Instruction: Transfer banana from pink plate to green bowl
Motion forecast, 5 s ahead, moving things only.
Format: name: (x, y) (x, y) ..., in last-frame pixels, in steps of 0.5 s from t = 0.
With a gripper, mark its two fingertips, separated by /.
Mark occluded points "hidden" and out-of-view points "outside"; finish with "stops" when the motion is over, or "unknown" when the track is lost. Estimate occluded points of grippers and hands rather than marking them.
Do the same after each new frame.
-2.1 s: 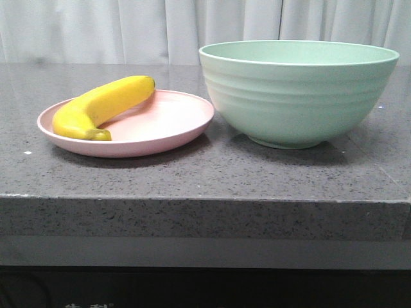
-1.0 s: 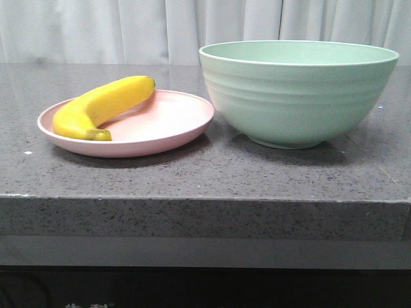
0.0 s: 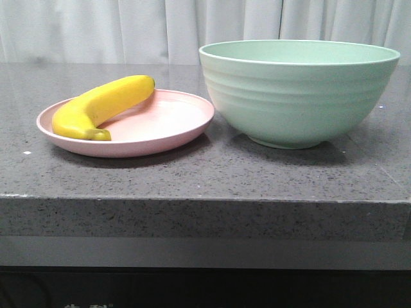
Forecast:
yellow banana: (101, 105) (101, 105) (101, 105) (101, 105) (101, 105) (98, 106) (96, 54) (142, 26) (157, 23) (163, 29) (174, 14)
robot's left gripper: outside outside outside/(42, 18) (57, 87)/(94, 88) (61, 105)/(98, 105) (71, 118)/(95, 118) (74, 74)/(96, 73) (141, 30)/(165, 27) (155, 24)/(180, 20) (153, 27)/(178, 24) outside
robot's right gripper: outside outside outside outside outside outside outside outside outside outside/(242, 1) outside

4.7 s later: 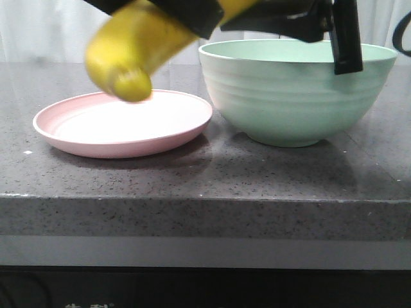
yellow banana: (165, 33) (180, 2) (210, 24) (241, 48) (272, 71) stops
robot's left gripper: (150, 27)/(181, 23) outside outside outside outside outside outside outside outside outside outside
robot's right gripper: outside/(244, 2) outside outside (275, 12)/(294, 17) (280, 4)/(307, 12) outside outside outside outside outside outside

